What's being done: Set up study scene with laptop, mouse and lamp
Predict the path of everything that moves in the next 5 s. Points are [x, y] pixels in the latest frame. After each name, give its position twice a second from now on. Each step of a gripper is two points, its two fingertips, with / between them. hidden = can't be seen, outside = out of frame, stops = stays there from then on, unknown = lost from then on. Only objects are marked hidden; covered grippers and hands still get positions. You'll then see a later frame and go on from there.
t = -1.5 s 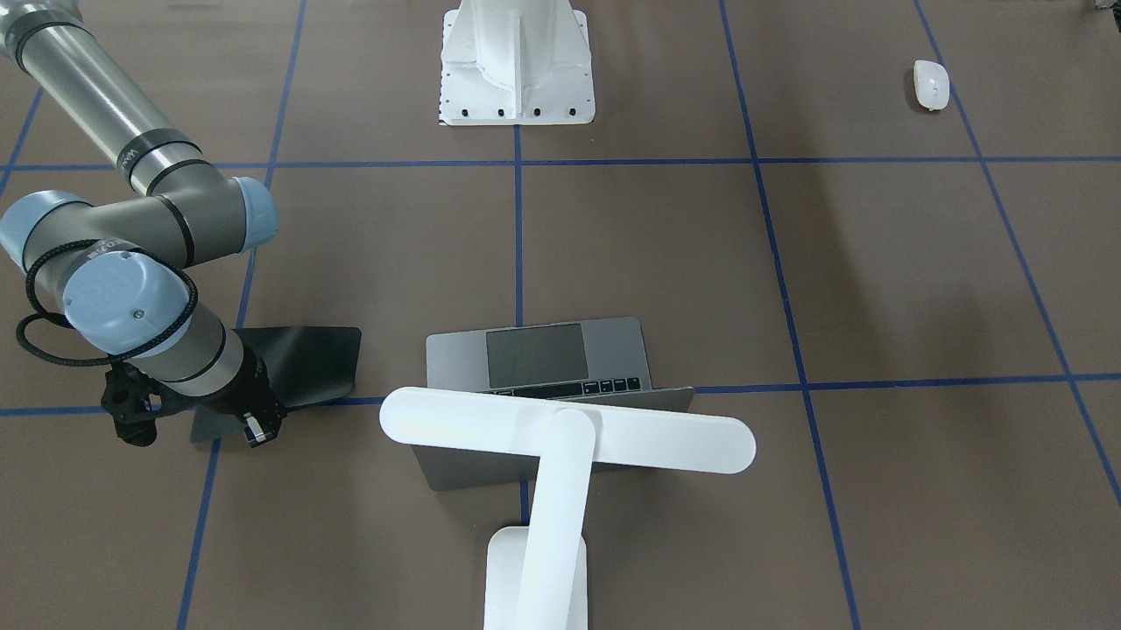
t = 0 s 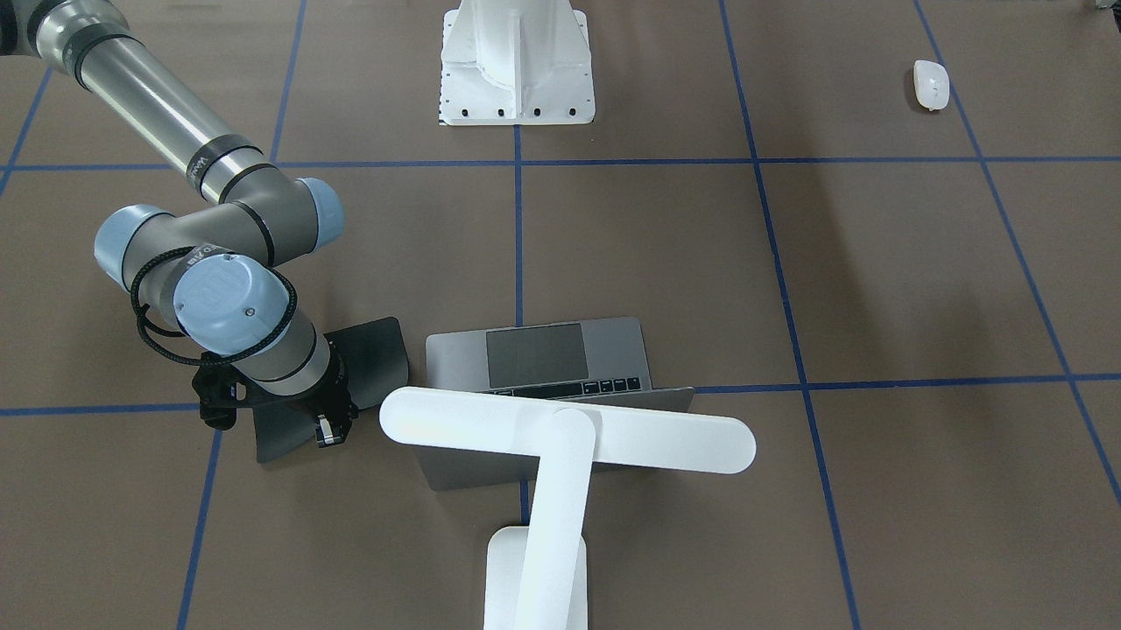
robot's left gripper: outside outside outside outside outside outside outside outside outside/[1084, 125] [1056, 115]/[1004, 105] [1041, 84]/[990, 75]
robot's right gripper: [354, 411]/[354, 411] [358, 418]/[358, 418] [352, 426]/[353, 418] [358, 441]/[353, 396] [343, 435]/[308, 390] [245, 428]/[186, 408] [68, 404]/outside outside outside stops

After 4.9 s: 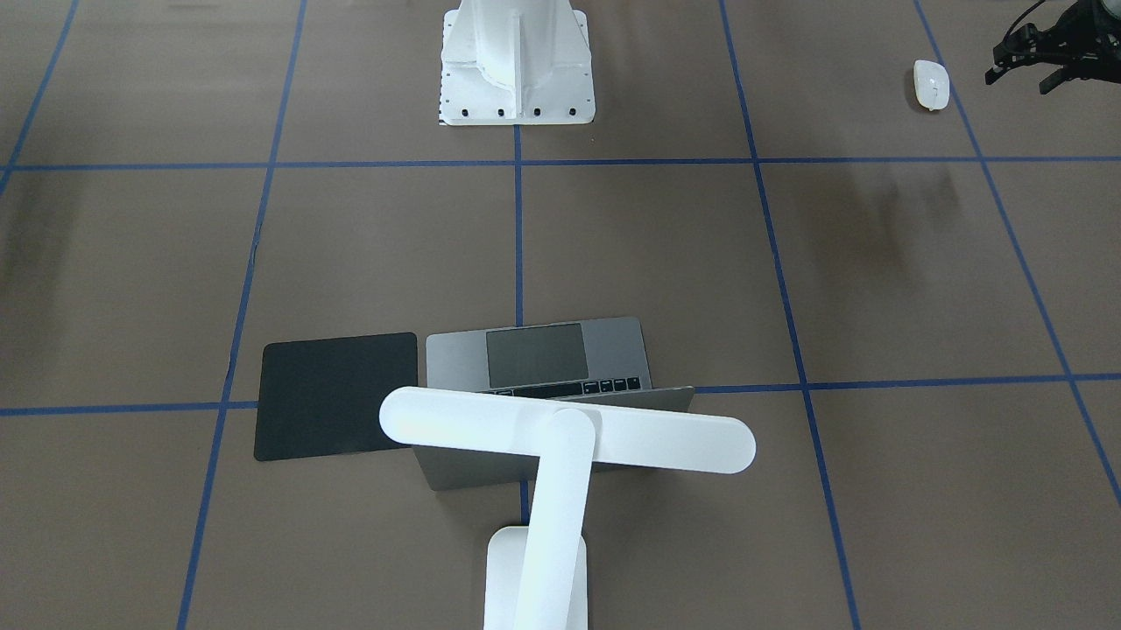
robot's left gripper: [1042, 90]/[991, 81] [1030, 78]/[980, 69] [1012, 75]/[961, 66] [1004, 73]/[953, 64] [985, 78]/[935, 71] [972, 84]/[922, 77] [969, 81]/[919, 71] [967, 84]/[918, 75] [960, 92]/[912, 83] [953, 92]/[919, 85] [950, 91]/[920, 85]

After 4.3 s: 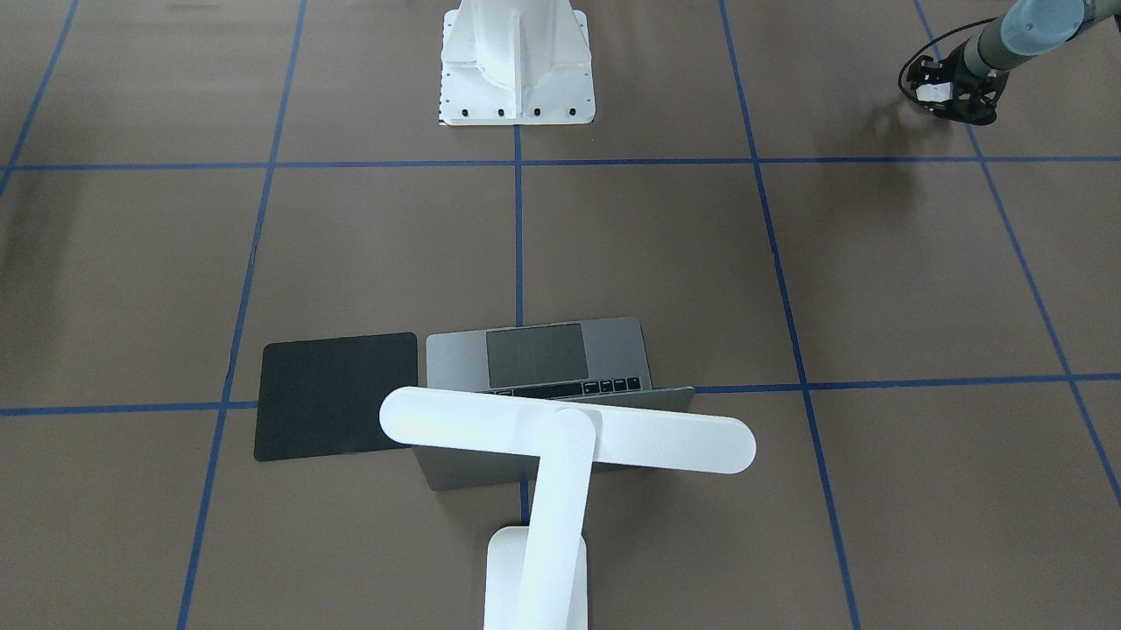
white computer mouse: [930, 84] [930, 84] [914, 76] [889, 63] [846, 71] [776, 100] [696, 136] [605, 197] [510, 265] [432, 312] [383, 322]
robot's left gripper: [958, 92]/[915, 84] [951, 91]/[921, 85] [940, 85]/[911, 78] [905, 62]/[876, 53] [858, 69]/[830, 60] [789, 112]/[759, 104] [708, 143]/[673, 138] [613, 173]/[574, 169] [515, 256]/[473, 255] [449, 306]/[404, 307] [402, 333]/[357, 336]

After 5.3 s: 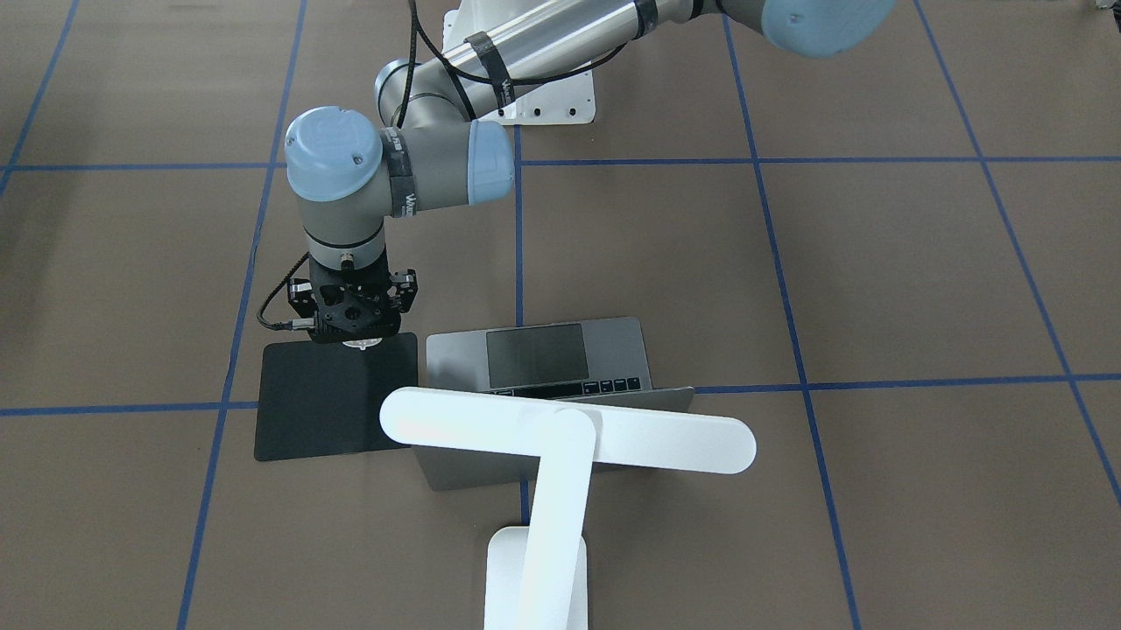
white computer mouse: [357, 327] [350, 327] [361, 349] [373, 373] [380, 388] stops
robot's left gripper: [382, 324]/[338, 328] [368, 321]/[325, 325] [385, 354]/[341, 360] [398, 365]/[350, 373] [405, 361]/[337, 371] [381, 327]/[306, 331] [496, 266]/[423, 260] [731, 214]/[657, 196] [1021, 220]/[939, 195] outside outside

